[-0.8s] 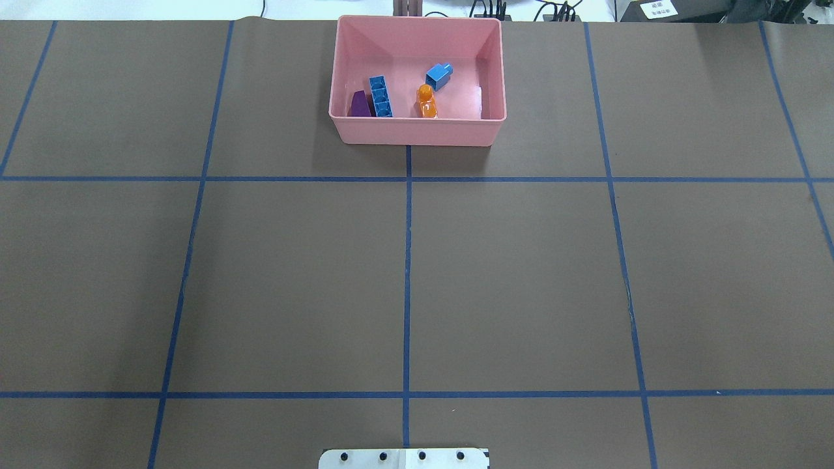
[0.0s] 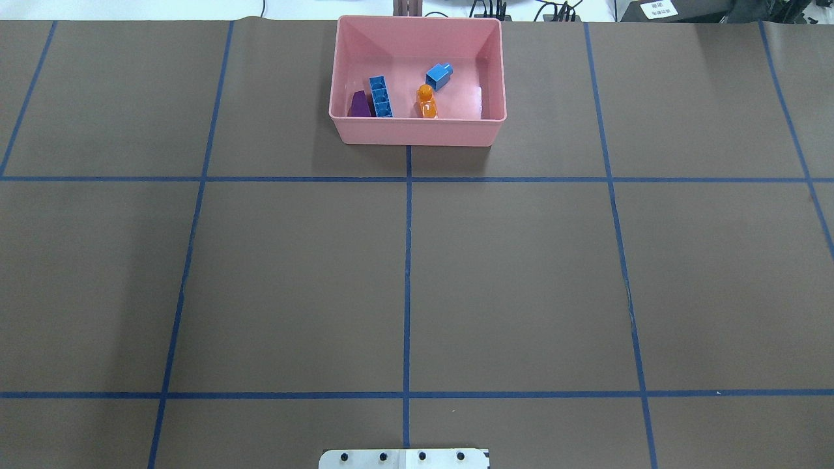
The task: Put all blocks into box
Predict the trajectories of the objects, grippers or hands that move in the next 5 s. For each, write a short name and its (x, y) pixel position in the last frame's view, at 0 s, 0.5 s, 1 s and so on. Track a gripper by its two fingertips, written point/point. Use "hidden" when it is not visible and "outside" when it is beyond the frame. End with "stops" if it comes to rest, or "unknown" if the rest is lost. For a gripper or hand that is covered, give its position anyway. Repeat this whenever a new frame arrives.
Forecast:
green block: hidden hidden (812, 112) (705, 78) (553, 62) (493, 73) (471, 91) (463, 105) (461, 102) stops
robot's right gripper: outside outside (831, 115)/outside (675, 53)/(694, 53) (541, 45)/(558, 46) (474, 58)/(489, 60) (459, 68)/(474, 70) (453, 57)/(496, 63) (502, 34)/(551, 37) (642, 49)/(694, 46) (788, 125)/outside

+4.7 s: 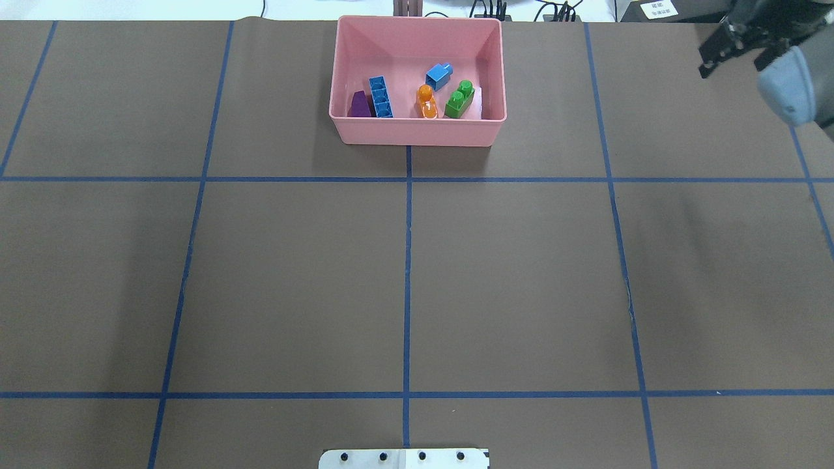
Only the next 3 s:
robot's right gripper: (713, 80)/(765, 72) outside outside outside outside stops

